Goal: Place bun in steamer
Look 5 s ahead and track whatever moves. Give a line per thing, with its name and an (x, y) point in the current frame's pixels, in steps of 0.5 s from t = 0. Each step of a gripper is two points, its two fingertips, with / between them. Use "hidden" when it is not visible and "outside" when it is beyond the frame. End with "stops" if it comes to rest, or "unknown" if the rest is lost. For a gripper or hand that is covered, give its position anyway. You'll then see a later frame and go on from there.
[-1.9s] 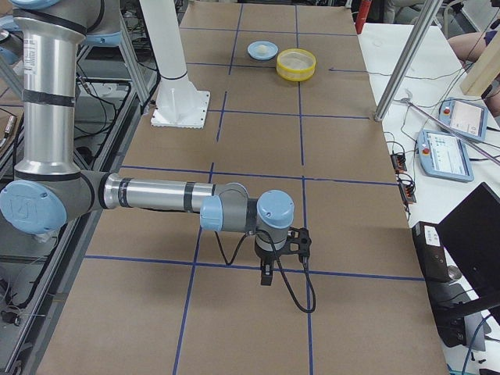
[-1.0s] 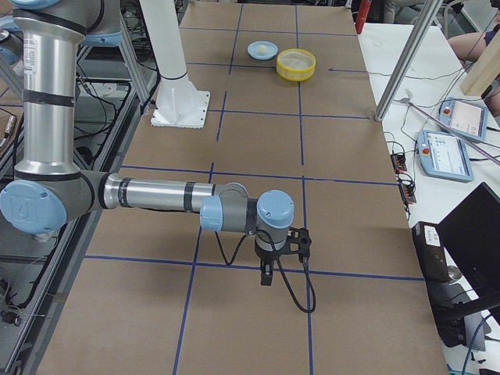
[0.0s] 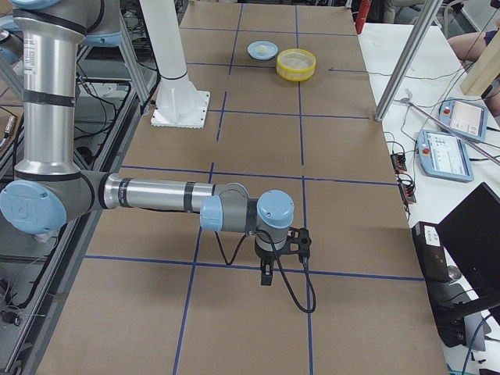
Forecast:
white bun: (262, 49) (262, 49) (262, 49) (262, 49) (262, 49) (262, 49) (271, 46) (282, 42) (291, 43) (296, 50) (294, 59)
right gripper: outside outside (261, 51)/(262, 45) (261, 52)/(262, 47) (261, 53)/(262, 48) (261, 53)/(262, 48) (270, 50)/(271, 45) (281, 45)/(282, 41) (291, 46)/(291, 42) (295, 53)/(296, 48) (293, 62)/(294, 57)

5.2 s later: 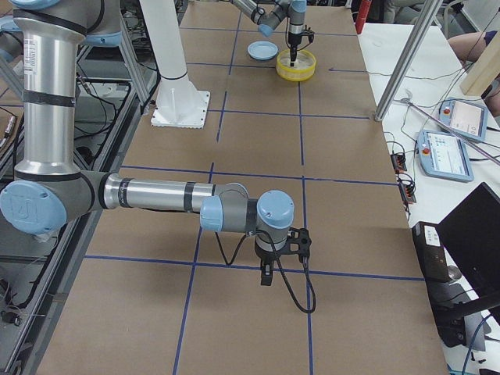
right gripper: (292, 66)/(293, 61) (300, 58)/(300, 52) (302, 34)/(302, 29) outside outside outside outside outside outside outside outside

